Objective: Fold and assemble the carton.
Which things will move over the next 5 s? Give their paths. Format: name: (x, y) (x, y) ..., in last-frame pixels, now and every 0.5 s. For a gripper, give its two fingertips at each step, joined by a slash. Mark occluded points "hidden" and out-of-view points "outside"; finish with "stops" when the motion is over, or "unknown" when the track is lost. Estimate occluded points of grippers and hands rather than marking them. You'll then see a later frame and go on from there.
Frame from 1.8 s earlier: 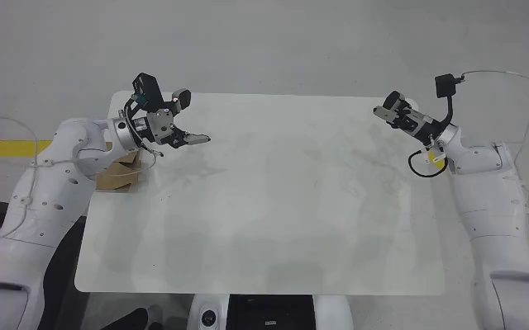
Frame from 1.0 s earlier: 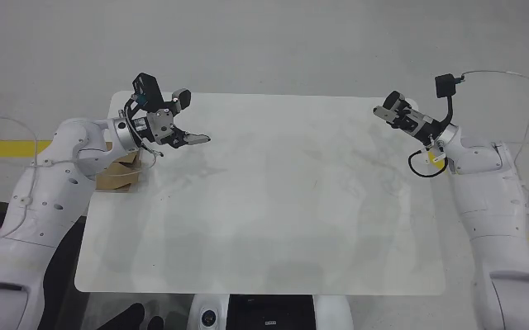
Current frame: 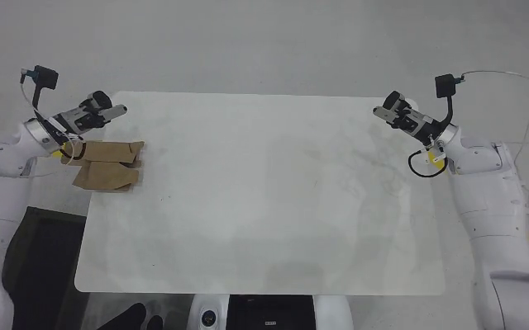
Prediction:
brown cardboard carton: (105, 163) (105, 163) (105, 163) (105, 163) (110, 158) (111, 143) (139, 110) (178, 98) (223, 120) (248, 145) (260, 172)
robot's left gripper: (107, 99)/(123, 109) (54, 113)/(75, 107) (31, 134)/(62, 121) (53, 158)/(82, 143) (70, 158)/(88, 147) (70, 132)/(71, 132) (73, 77)/(73, 77) (146, 62)/(146, 62) (198, 83)/(198, 83) (226, 108)/(226, 108) (247, 132)/(247, 133)
robot's right gripper: (375, 111)/(383, 97) (375, 111)/(383, 97) (375, 111)/(383, 97) (375, 111)/(383, 97) (375, 111)/(383, 97) (375, 111)/(383, 97) (375, 111)/(383, 97) (375, 111)/(383, 97) (375, 111)/(383, 97) (373, 112)/(381, 99) (327, 138)/(327, 124)

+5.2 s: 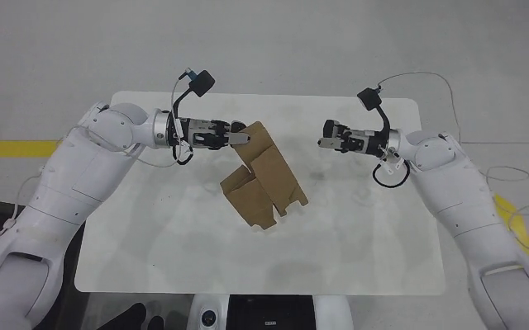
brown cardboard carton: (263, 177) (263, 179) (263, 185) (266, 187) (268, 190) (275, 172) (282, 154) (288, 139) (290, 133) (289, 138) (277, 161)
robot's left gripper: (250, 137)/(250, 137) (255, 145)/(255, 146) (255, 145)/(255, 145) (259, 147)/(259, 147) (262, 147)/(262, 148) (256, 127)/(257, 135) (236, 121)/(242, 141) (259, 144)/(267, 164) (265, 148)/(271, 159) (269, 149)/(269, 149) (249, 168)/(249, 168)
robot's right gripper: (320, 144)/(320, 130) (321, 144)/(320, 129) (317, 148)/(317, 133) (292, 179)/(289, 155) (274, 188)/(273, 178) (273, 186)/(273, 186) (291, 142)/(291, 142) (296, 136)/(296, 136) (299, 131)/(299, 131) (306, 132)/(299, 132) (317, 159)/(308, 144)

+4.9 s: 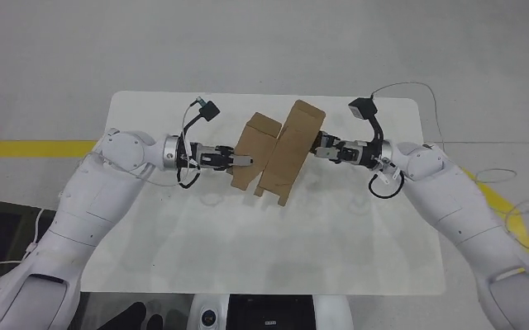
brown cardboard carton: (278, 153) (273, 186) (268, 197) (267, 199) (270, 202) (270, 207) (268, 206) (267, 205) (270, 191) (274, 174) (278, 157)
robot's left gripper: (252, 160)/(252, 160) (248, 188)/(249, 188) (244, 198)/(244, 198) (244, 200)/(244, 200) (247, 202)/(247, 202) (248, 208)/(248, 208) (248, 204)/(248, 205) (247, 203)/(247, 203) (243, 178)/(248, 189) (234, 150)/(241, 152) (242, 154)/(245, 151)
robot's right gripper: (317, 153)/(307, 140) (311, 173)/(305, 154) (317, 181)/(309, 159) (317, 180)/(309, 159) (317, 180)/(309, 159) (310, 193)/(302, 172) (303, 206)/(296, 182) (292, 198)/(291, 193) (291, 186)/(291, 186) (303, 162)/(303, 162) (304, 158)/(304, 158)

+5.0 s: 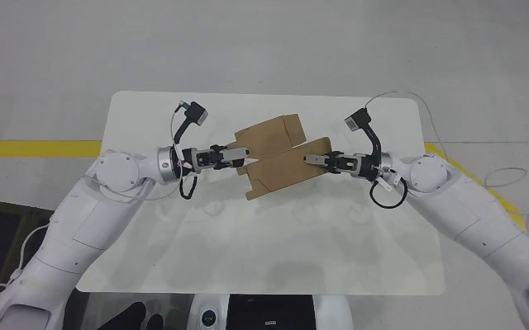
brown cardboard carton: (278, 157) (278, 158) (278, 159) (280, 159) (281, 159) (281, 159) (281, 160) (281, 160) (279, 158) (278, 166) (277, 177)
robot's left gripper: (242, 154)/(245, 151) (241, 150)/(239, 148) (244, 149)/(243, 145) (247, 144)/(250, 138) (252, 146)/(258, 145) (244, 146)/(252, 142) (249, 148)/(257, 145) (255, 150)/(258, 149) (256, 148)/(256, 148) (256, 166)/(256, 166) (262, 178)/(262, 179)
robot's right gripper: (304, 158)/(304, 158) (303, 163)/(303, 163) (303, 163)/(303, 163) (304, 162)/(304, 162) (305, 162)/(305, 162) (304, 162)/(304, 162) (304, 163)/(304, 163) (304, 163)/(304, 163) (309, 161)/(310, 161) (323, 189)/(312, 165) (302, 190)/(290, 171)

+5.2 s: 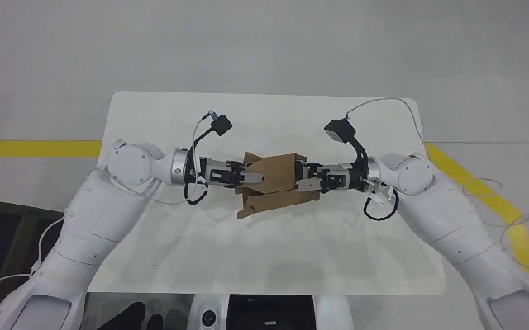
brown cardboard carton: (276, 181) (275, 181) (280, 178) (285, 178) (287, 176) (288, 174) (288, 173) (288, 173) (290, 176) (279, 187) (283, 176)
robot's left gripper: (264, 178)/(264, 178) (267, 178)/(267, 179) (265, 178)/(265, 179) (266, 180)/(266, 180) (259, 170)/(262, 179) (259, 170)/(250, 180) (270, 167)/(265, 173) (270, 157)/(270, 161) (255, 153)/(255, 154) (263, 158)/(264, 161) (252, 147)/(258, 151)
robot's right gripper: (300, 188)/(287, 173) (285, 183)/(276, 175) (286, 178)/(279, 173) (278, 177)/(277, 176) (282, 172)/(282, 172) (285, 167)/(285, 167) (279, 169)/(279, 169) (279, 168)/(279, 168) (283, 172)/(283, 171) (271, 183)/(271, 183) (283, 167)/(283, 167)

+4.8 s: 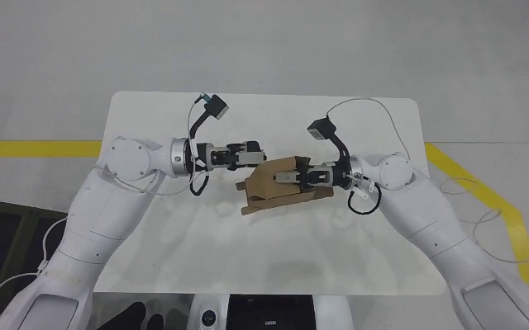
brown cardboard carton: (281, 183) (287, 166) (294, 154) (294, 149) (296, 149) (299, 151) (302, 152) (298, 161) (293, 165) stops
robot's left gripper: (259, 154)/(263, 157) (258, 155)/(265, 165) (262, 165)/(270, 175) (271, 178)/(277, 188) (274, 175)/(280, 183) (273, 173)/(278, 179) (256, 163)/(260, 168) (252, 165)/(259, 167) (262, 163)/(261, 162) (265, 161)/(264, 160) (264, 158)/(264, 158)
robot's right gripper: (274, 178)/(274, 178) (285, 158)/(285, 158) (288, 147)/(288, 147) (288, 142)/(288, 142) (285, 146)/(284, 146) (280, 150)/(280, 150) (296, 146)/(296, 146) (293, 160)/(292, 159) (286, 163)/(286, 163) (282, 166)/(282, 166) (282, 167)/(282, 167)

